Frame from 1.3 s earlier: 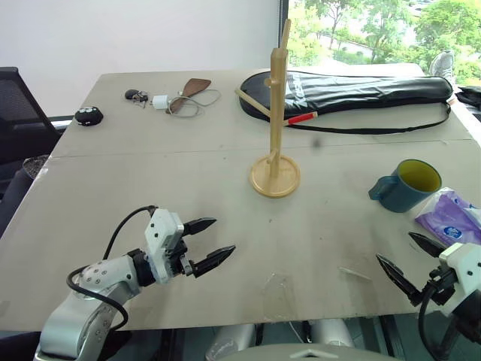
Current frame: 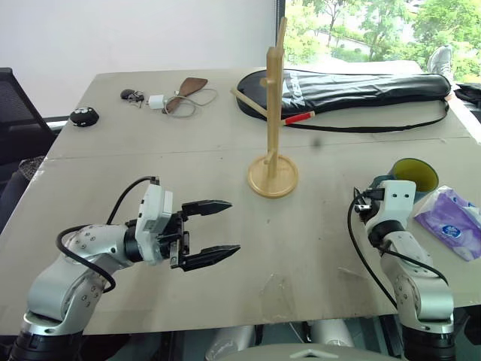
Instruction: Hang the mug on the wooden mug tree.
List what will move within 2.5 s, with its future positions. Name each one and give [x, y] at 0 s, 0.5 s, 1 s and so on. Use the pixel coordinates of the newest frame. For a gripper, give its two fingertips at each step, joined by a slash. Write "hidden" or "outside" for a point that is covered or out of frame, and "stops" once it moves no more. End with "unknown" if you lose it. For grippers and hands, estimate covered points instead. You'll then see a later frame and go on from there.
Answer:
blue mug with yellow-green interior: [404, 184] [382, 160] [349, 122] [321, 102] [310, 116] [312, 133]
wooden mug tree: [273, 116] [268, 116] [267, 114] [269, 115] [277, 116] [287, 116]
left gripper: [232, 205]/[240, 247] [222, 193]/[233, 234] [210, 185]/[224, 224] [199, 184]/[216, 222] [190, 181]/[208, 218] [200, 188]/[219, 220]
right gripper: [356, 188]/[401, 186] [344, 176]/[376, 164] [313, 153]/[339, 135] [290, 139]/[312, 120] [283, 147]/[303, 125] [309, 179]/[332, 150]

